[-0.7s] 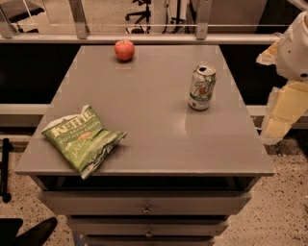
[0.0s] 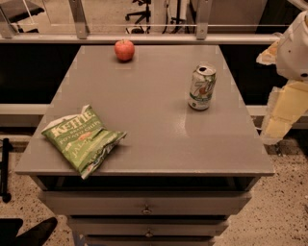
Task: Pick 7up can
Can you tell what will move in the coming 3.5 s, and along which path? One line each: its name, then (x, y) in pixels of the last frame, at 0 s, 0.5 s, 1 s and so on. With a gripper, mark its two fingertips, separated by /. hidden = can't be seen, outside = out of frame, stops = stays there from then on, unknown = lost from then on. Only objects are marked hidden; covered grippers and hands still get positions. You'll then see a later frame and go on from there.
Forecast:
7up can: (202, 87) (202, 87) (202, 87) (202, 87) (202, 87) (202, 87) (204, 87) (210, 73)
robot gripper: (269, 140)/(258, 60) (250, 131)/(252, 61) (232, 120)/(243, 61) (216, 111)/(233, 62) (203, 105)/(224, 65) (188, 98)/(209, 70) (185, 92)/(198, 76) (192, 77)/(205, 61)

